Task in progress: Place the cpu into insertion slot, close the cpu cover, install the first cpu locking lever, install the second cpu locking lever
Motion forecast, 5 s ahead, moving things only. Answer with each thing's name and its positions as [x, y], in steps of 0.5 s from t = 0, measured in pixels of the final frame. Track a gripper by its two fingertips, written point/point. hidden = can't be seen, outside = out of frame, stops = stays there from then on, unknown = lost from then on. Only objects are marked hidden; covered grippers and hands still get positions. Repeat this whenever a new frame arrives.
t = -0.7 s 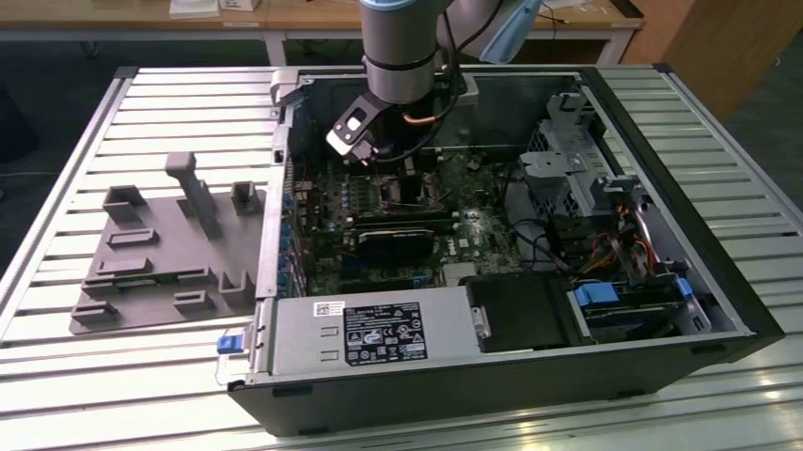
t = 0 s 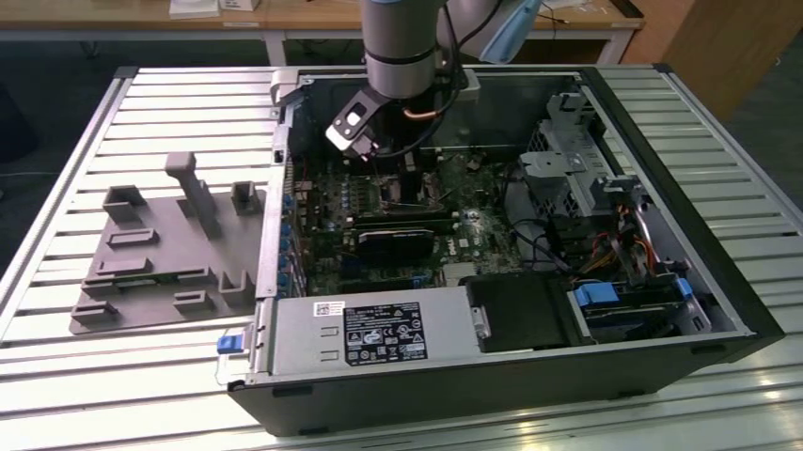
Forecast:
gripper: [408, 205]/[404, 180] [409, 201]/[404, 176] [409, 198]/[405, 172] [409, 198]/[405, 172] [409, 196]/[405, 175] [408, 191]/[406, 181] [407, 187]/[407, 186] [407, 186]/[407, 186] stops

